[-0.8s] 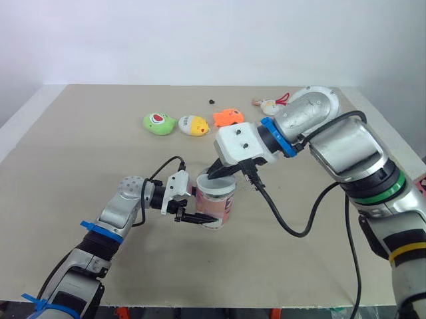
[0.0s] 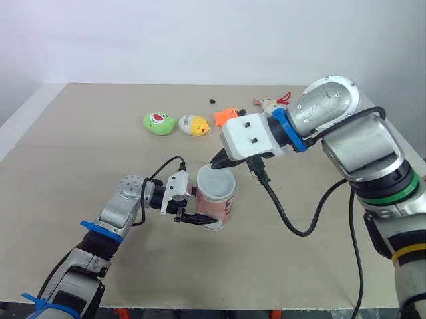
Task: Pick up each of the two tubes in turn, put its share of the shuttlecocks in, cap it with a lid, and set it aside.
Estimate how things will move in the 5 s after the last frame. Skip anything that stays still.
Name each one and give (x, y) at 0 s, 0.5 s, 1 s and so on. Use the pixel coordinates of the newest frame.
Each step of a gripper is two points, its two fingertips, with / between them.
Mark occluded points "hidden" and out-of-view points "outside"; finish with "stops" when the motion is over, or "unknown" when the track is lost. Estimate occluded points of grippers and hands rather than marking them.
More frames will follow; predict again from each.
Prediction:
right gripper: (211, 167)/(210, 163) (213, 168)/(211, 164) (215, 169)/(213, 165) (217, 170)/(214, 166) (216, 179)/(207, 157) (216, 181)/(203, 143) (227, 161)/(223, 143) (231, 171)/(229, 166) (227, 185)/(225, 181) (226, 192)/(222, 188) (220, 192)/(216, 188)

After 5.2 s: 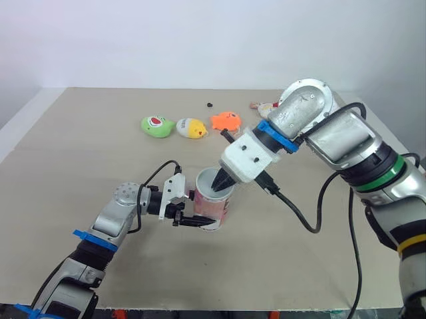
pink patterned tube: (213, 201) (212, 201) (212, 200) (211, 198) (211, 197) (206, 197) (201, 197) (207, 190) (252, 154) (309, 150) (357, 164)
white round lid: (215, 183) (215, 182) (214, 181) (213, 180) (212, 180) (207, 180) (201, 180) (207, 172) (257, 132) (319, 127) (373, 143)
left gripper: (216, 221)/(218, 197) (216, 221)/(218, 197) (216, 220)/(218, 195) (213, 221)/(217, 192) (206, 224)/(213, 190) (191, 224)/(193, 190) (177, 224)/(172, 191) (171, 220)/(161, 186) (200, 197)/(188, 164) (228, 192)/(220, 158) (240, 198)/(237, 161)
right gripper: (215, 191)/(212, 187) (216, 190)/(213, 186) (236, 171)/(234, 167) (256, 164)/(256, 156) (255, 194)/(263, 167) (233, 204)/(240, 176) (212, 214)/(218, 186) (203, 214)/(208, 188) (240, 177)/(249, 162) (291, 166)/(311, 159) (335, 175)/(363, 169)

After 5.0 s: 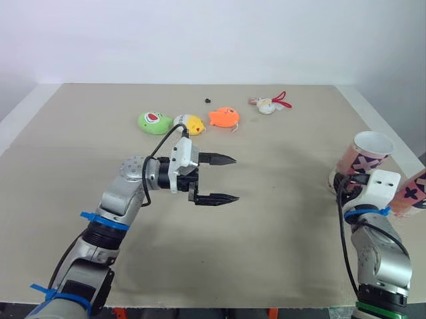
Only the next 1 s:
white round lid: (373, 143) (385, 146) (385, 146)
right gripper: (335, 175)/(363, 169) (330, 181)/(370, 175) (329, 191)/(371, 183)

